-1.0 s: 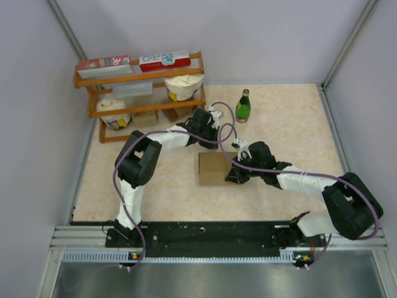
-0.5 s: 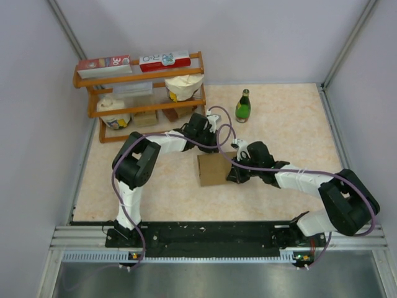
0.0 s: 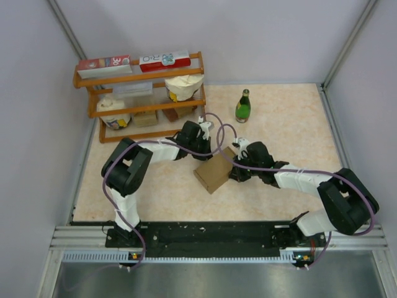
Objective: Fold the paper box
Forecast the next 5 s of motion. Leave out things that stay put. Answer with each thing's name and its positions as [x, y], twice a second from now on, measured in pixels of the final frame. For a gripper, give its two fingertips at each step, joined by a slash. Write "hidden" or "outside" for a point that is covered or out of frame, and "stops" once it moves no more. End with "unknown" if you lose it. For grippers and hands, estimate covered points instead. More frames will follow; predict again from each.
robot's left gripper: [213, 159]/[213, 159] [205, 168]/[205, 168] [200, 175]/[200, 175] [194, 188]/[194, 188] [203, 189]/[203, 189] [209, 191]/[209, 191] [194, 182]/[194, 182] [198, 163]/[198, 163] [207, 160]/[207, 160] [195, 162]/[199, 162] [168, 164]/[187, 162]
robot's right gripper: [229, 176]/[229, 176] [229, 172]/[229, 172] [236, 172]/[236, 172] [238, 188]/[238, 188] [233, 192]/[233, 192] [232, 192]/[232, 192] [243, 182]/[243, 182] [234, 163]/[234, 163] [229, 161]/[229, 161] [239, 161]/[240, 161] [252, 160]/[267, 161]

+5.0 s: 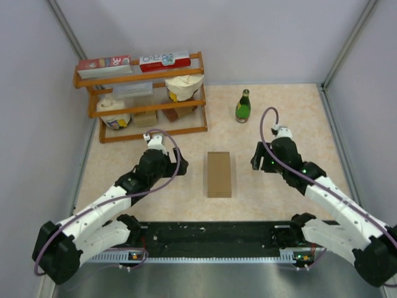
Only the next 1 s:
robot's left gripper: [167, 164]/[186, 163] [158, 173]/[178, 172] [159, 174]/[179, 173]
robot's right gripper: [253, 160]/[268, 161] [259, 165]/[279, 169] [260, 162]/[281, 166]

